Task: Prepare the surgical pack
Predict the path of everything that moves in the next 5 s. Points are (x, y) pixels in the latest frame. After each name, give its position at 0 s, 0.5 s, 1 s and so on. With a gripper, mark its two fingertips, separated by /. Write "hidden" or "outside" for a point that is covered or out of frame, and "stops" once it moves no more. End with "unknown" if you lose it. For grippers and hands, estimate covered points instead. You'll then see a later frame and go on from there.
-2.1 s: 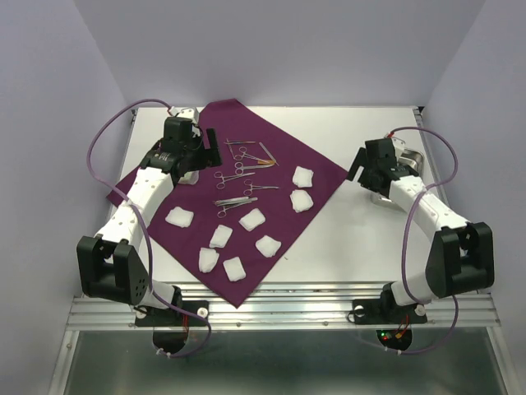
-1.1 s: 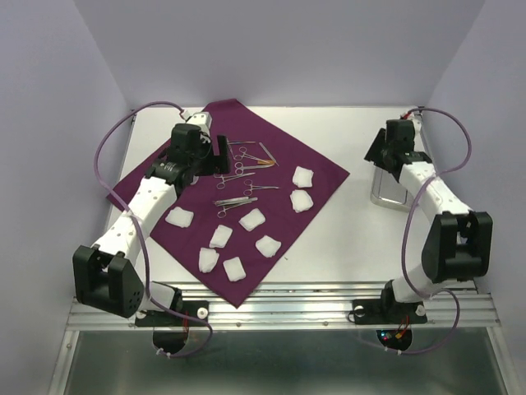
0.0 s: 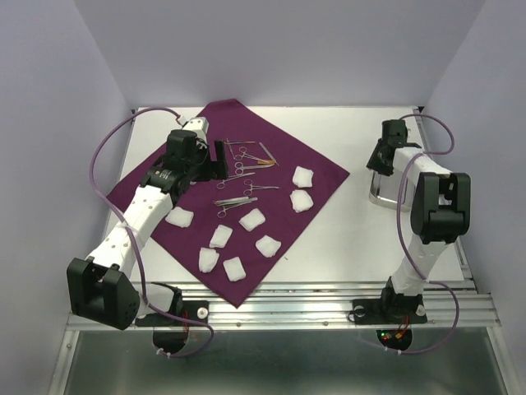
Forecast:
steel tray: (397, 179) (398, 181) (376, 179) (354, 178) (341, 177) stops
left gripper: (219, 142)/(224, 177) (219, 142)/(224, 177) (219, 141)/(225, 176) (219, 140)/(225, 175) (216, 138)/(223, 174) (208, 137)/(217, 172) (196, 133)/(209, 167) stops
right gripper: (368, 168)/(381, 144) (372, 171)/(379, 156) (350, 174)/(355, 160) (329, 177)/(331, 165) (309, 176)/(308, 159) (290, 168)/(287, 140) (262, 183)/(249, 160) (264, 188)/(249, 168) (264, 191)/(253, 175) (265, 192)/(260, 186) (270, 188)/(264, 183)

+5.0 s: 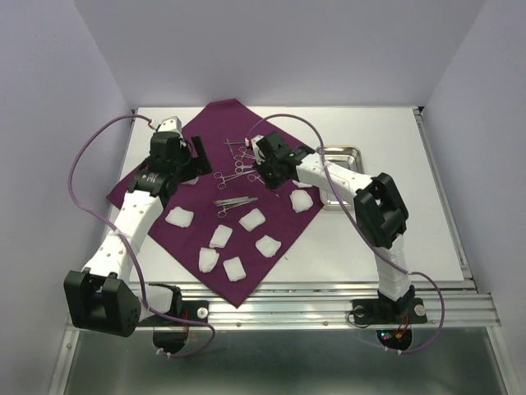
small ring-handled clamp: (263, 183) (276, 176) (300, 170) (322, 176) (330, 181) (329, 186) stops
right gripper: (270, 188)/(264, 183) (281, 182)/(276, 176) (304, 178)/(300, 170) (325, 183)/(323, 174) (332, 187)/(331, 171) (330, 189)/(330, 163) (322, 184)/(321, 155) (282, 185)/(274, 155) (267, 171)/(259, 143) (266, 159)/(258, 133) (269, 158)/(264, 142)

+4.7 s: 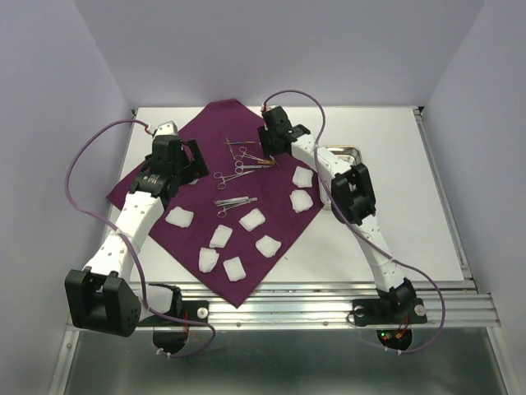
flat steel scalpel handle: (269, 154) (269, 154) (273, 156) (280, 156) (303, 152) (324, 157) (336, 169) (348, 182) hidden hidden hidden
right gripper: (268, 157)/(261, 132) (270, 158)/(266, 150) (276, 162)/(272, 154) (282, 163)/(278, 156) (300, 158)/(298, 151) (319, 162)/(317, 155) (332, 173)/(330, 165) (345, 183)/(343, 176) (336, 183)/(333, 173) (312, 176)/(308, 160) (289, 168)/(283, 148)

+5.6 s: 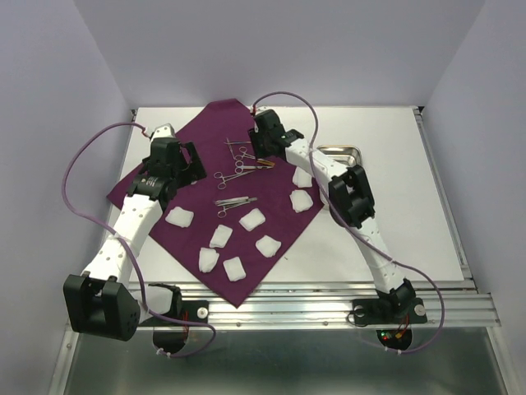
ring-handled steel forceps: (251, 156) (253, 156) (257, 158) (260, 159) (260, 159) (260, 160) (261, 162) stops
small orange packet: (266, 162) (266, 163) (265, 166) (265, 168) (265, 168) (266, 169) (267, 170) stops
right gripper: (259, 159)/(251, 132) (260, 163)/(254, 149) (261, 164)/(257, 155) (262, 162)/(257, 151) (262, 159)/(255, 139) (263, 158)/(255, 135) (263, 159)/(256, 138) (264, 160)/(257, 140) (264, 162)/(258, 143) (264, 164)/(257, 148) (263, 167)/(256, 153)

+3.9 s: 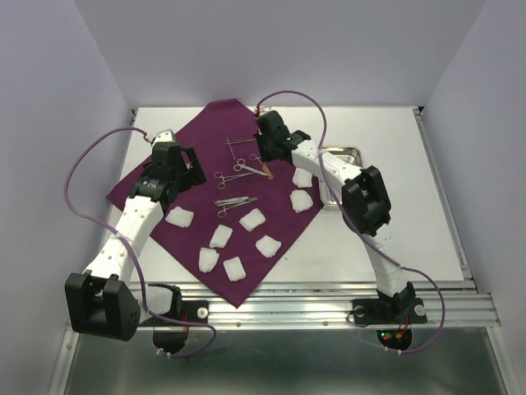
right gripper: (265, 161)/(258, 142) (264, 164)/(257, 147) (263, 166)/(257, 152) (262, 168)/(256, 156) (262, 171)/(255, 159) (261, 173)/(253, 160) (260, 175)/(252, 161) (259, 177)/(251, 162) (258, 179)/(249, 163) stops

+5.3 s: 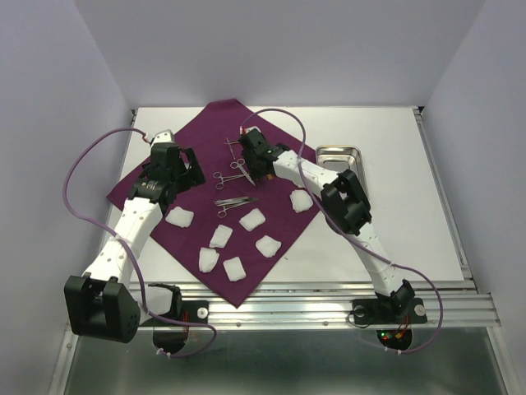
ring-handled steel forceps: hidden hidden (264, 168) (273, 170) (273, 169) (271, 169) (271, 169) (271, 169) (275, 171) (280, 166) (304, 170)
right gripper: (257, 180)/(249, 165) (259, 179)/(252, 166) (261, 178)/(254, 165) (262, 172)/(253, 152) (264, 175)/(257, 158) (274, 171)/(265, 148) (274, 175)/(265, 155) (277, 177)/(271, 167) (280, 178)/(275, 169) (285, 174)/(280, 164) (307, 179)/(304, 168)

